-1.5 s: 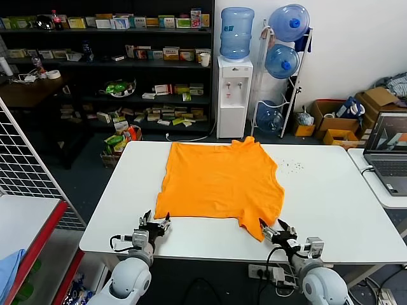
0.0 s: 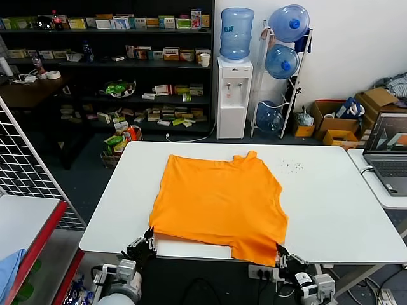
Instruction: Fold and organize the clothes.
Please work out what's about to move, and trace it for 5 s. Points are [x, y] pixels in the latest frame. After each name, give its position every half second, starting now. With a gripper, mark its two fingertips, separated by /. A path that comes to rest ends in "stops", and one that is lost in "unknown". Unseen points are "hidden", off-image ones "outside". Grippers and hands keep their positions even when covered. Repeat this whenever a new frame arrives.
orange T-shirt: [221, 203] [222, 198] [222, 194] [222, 191] [221, 189] [221, 189] [222, 190] [224, 195] [223, 209] [223, 216] [223, 216]
robot's left gripper: [151, 226]/[153, 227] [154, 217]/[156, 217] [157, 203]/[159, 203] [161, 195]/[162, 195] [153, 201]/[166, 204] [149, 206]/[171, 210] [152, 210]/[164, 212] [157, 215]/[158, 215] [151, 231]/[153, 231] [149, 243]/[157, 245] [146, 213]/[168, 219]
robot's right gripper: [279, 245]/[277, 245] [285, 225]/[283, 225] [282, 205]/[280, 205] [274, 191]/[272, 192] [283, 200]/[268, 203] [292, 215]/[270, 218] [288, 222]/[279, 223] [289, 226]/[287, 226] [295, 241]/[293, 241] [300, 244]/[290, 246] [306, 213]/[283, 216]

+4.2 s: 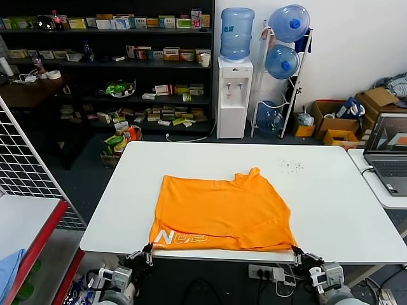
orange T-shirt: [223, 215] [223, 216] [223, 216] [223, 216] [223, 216] [219, 213] [218, 212] [217, 214] [216, 223] [216, 227] [216, 227]
robot's left gripper: [151, 242]/[153, 242] [146, 235]/[159, 239] [149, 196]/[172, 202] [155, 177]/[175, 181] [155, 176]/[174, 178] [156, 181]/[166, 182] [159, 185]/[160, 185] [157, 184]/[158, 184] [151, 196]/[153, 196] [150, 211]/[159, 213] [142, 219]/[164, 221]
robot's right gripper: [295, 247]/[293, 248] [304, 234]/[288, 237] [304, 200]/[282, 202] [295, 180]/[275, 181] [279, 179]/[263, 179] [266, 182]/[261, 182] [262, 176]/[260, 176] [268, 178]/[267, 178] [278, 205]/[276, 205] [283, 222]/[277, 223] [290, 224]/[269, 228]

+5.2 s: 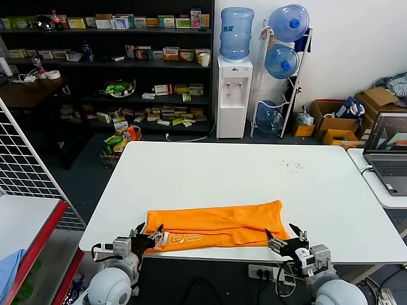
orange T-shirt: [216, 227] [214, 227] [186, 223] [172, 220] [183, 220] [195, 221] [198, 222] stops
robot's left gripper: [143, 223]/[163, 224] [152, 226]/[159, 226] [131, 216]/[133, 216] [111, 203]/[112, 203] [162, 211]/[164, 211] [206, 211]/[208, 211] [212, 207]/[224, 207] [177, 210]/[200, 211] [152, 211]/[173, 214] [158, 217]/[176, 219] [166, 219]/[177, 220]
robot's right gripper: [291, 226]/[267, 230] [290, 227]/[265, 232] [288, 222]/[263, 227] [292, 209]/[266, 214] [296, 206]/[270, 209] [297, 207]/[270, 209] [292, 207]/[266, 209] [286, 204]/[261, 208] [285, 207]/[259, 212] stops

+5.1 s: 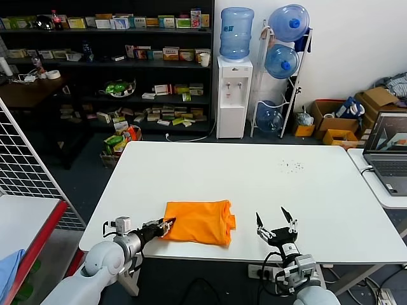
orange T-shirt: [198, 222] [186, 219] [126, 207] [103, 199] [89, 194] [88, 193] [90, 193] [92, 193] [121, 196] [157, 201] [193, 205]
robot's left gripper: [168, 219]/[177, 220] [162, 216]/[163, 216] [109, 204]/[111, 204] [53, 182]/[55, 182] [68, 176]/[70, 176] [102, 186]/[104, 187] [77, 175]/[79, 175] [74, 178]/[77, 179] [123, 196]/[125, 196] [170, 208]/[172, 208] [213, 201]/[216, 201]
robot's right gripper: [284, 208]/[258, 214] [280, 205]/[255, 210] [274, 199]/[249, 204] [270, 195]/[245, 200] [272, 196]/[246, 201] [275, 200]/[249, 205] [275, 200]/[249, 205] [274, 202]/[249, 207] [276, 204]/[250, 209] [279, 202]/[253, 209] [290, 201]/[264, 207]

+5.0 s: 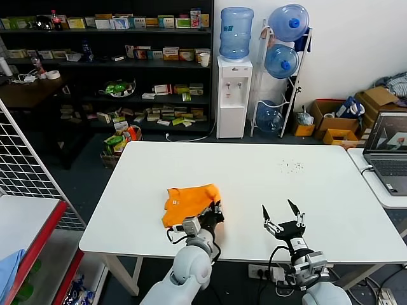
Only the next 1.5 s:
orange T-shirt: [193, 205] [204, 207] stops
robot's left gripper: [213, 201]/[216, 201] [205, 194]/[221, 193] [157, 197]/[180, 200] [140, 195]/[164, 200]
robot's right gripper: [290, 201]/[264, 207] [293, 198]/[268, 203] [294, 198]/[270, 202] [304, 200]/[279, 203]

